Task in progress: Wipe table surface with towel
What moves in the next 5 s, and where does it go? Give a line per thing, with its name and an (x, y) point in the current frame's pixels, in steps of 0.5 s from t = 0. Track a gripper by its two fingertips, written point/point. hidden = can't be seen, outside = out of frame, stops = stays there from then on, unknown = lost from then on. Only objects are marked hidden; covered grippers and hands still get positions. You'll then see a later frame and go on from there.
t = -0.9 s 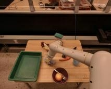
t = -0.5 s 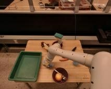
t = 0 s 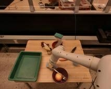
blue-gray towel: (52, 66) (56, 64) (53, 62) (49, 63) (50, 64) (53, 64) (56, 63) (52, 62) (48, 62) (49, 65) (50, 67)
robot's right gripper: (50, 66)/(49, 67) (53, 63)/(53, 64) (52, 60)/(52, 60) (46, 61)/(46, 62) (47, 66)/(46, 67) (53, 65)/(53, 66) (55, 62)/(55, 63) (52, 61)/(52, 62) (46, 61)/(46, 61) (46, 67)/(46, 68) (50, 66)/(49, 67)

